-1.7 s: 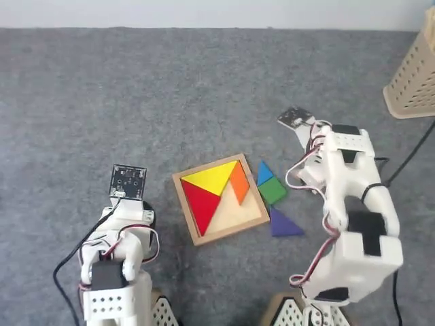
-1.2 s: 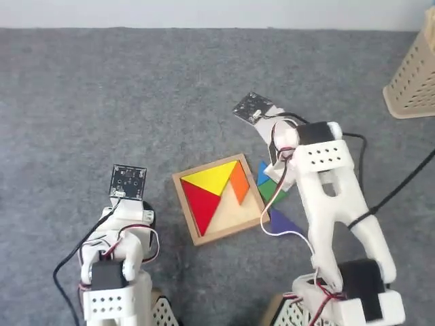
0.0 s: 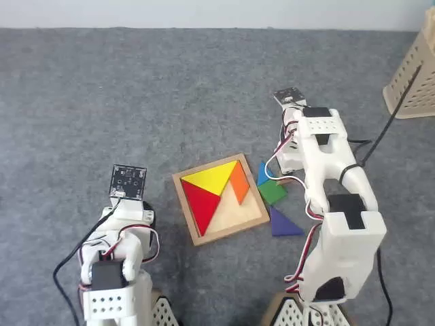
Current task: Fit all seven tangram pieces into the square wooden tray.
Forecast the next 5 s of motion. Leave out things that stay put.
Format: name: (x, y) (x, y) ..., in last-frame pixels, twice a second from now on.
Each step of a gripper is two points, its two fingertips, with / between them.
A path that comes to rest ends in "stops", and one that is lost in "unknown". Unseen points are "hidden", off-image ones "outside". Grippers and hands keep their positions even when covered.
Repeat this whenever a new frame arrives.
right gripper: (285, 171)/(300, 166) (280, 171)/(298, 165) (276, 170)/(294, 165) (277, 172)/(294, 167) (283, 175)/(298, 170) (289, 177)/(302, 174) (289, 172)/(300, 167) (228, 192)/(230, 181) (226, 192)/(228, 180) (224, 191)/(226, 180) (224, 194)/(224, 181)

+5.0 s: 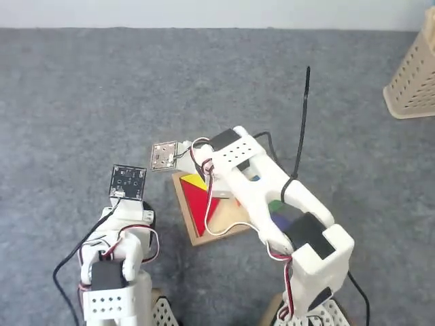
small brown triangle: hidden (221, 185) hidden hidden hidden hidden hidden (230, 203) hidden hidden (231, 192)
right gripper: (224, 194)/(224, 181) (219, 178)/(228, 166) (214, 182)/(223, 173) (214, 196)/(220, 189) (221, 200)/(226, 195) (230, 203)/(235, 198) (236, 205)/(242, 199) (234, 204)/(239, 198) (234, 208)/(240, 203) (232, 202)/(237, 197) (237, 191)/(243, 187)

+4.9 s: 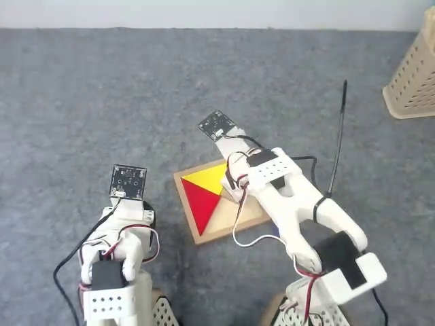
right gripper: (237, 192)/(242, 187) (240, 190)/(245, 186) (243, 189)/(249, 184) (254, 191)/(259, 186) (266, 194)/(272, 189) (274, 194)/(279, 189) (252, 192)/(257, 187) (241, 187)/(246, 182) (242, 177)/(248, 172) (261, 195)/(273, 187) (268, 203)/(286, 190)

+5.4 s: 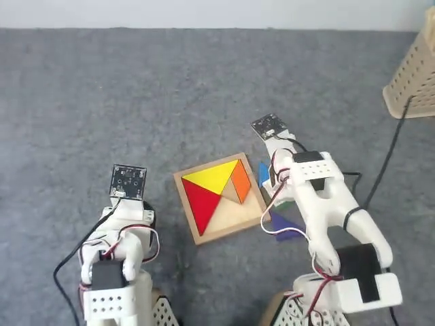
green square: (281, 199) (278, 200) hidden hidden hidden hidden hidden hidden hidden (226, 209) (226, 209)
right gripper: (273, 200)/(292, 190) (270, 205)/(287, 193) (273, 203)/(290, 192) (279, 198)/(296, 187) (219, 219)/(232, 204) (220, 219)/(232, 203) (220, 218)/(232, 202) (220, 217)/(233, 201) (241, 215)/(256, 200) (268, 212)/(285, 199) (277, 226)/(295, 212)

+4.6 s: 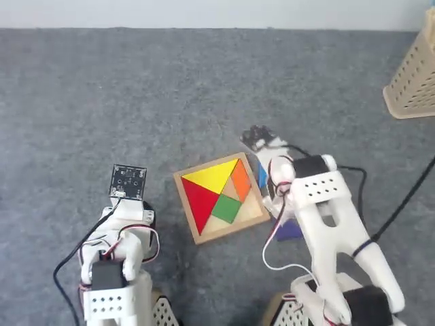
purple triangle: (286, 230) (286, 231) (286, 232) hidden hidden (296, 225) (300, 224) (290, 220) (286, 214) (286, 207) hidden
right gripper: (273, 211)/(290, 199) (277, 230)/(296, 216) (278, 239)/(298, 224) (274, 235)/(293, 220) (276, 230)/(294, 216) (282, 223)/(299, 212) (289, 216)/(305, 207) (280, 219)/(295, 209) (276, 214)/(291, 204) (275, 207)/(289, 196) (266, 207)/(271, 194)

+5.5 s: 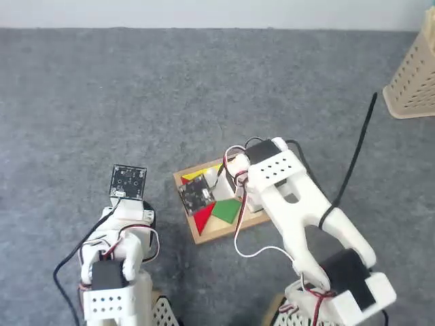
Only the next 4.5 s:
right gripper: (254, 209)/(248, 193) (251, 215)/(240, 201) (249, 218)/(235, 206) (247, 213)/(237, 200) (244, 203)/(246, 189) (241, 192)/(254, 178) (243, 198)/(254, 186) (245, 204)/(254, 195) (247, 211)/(254, 203) (252, 217)/(258, 210)

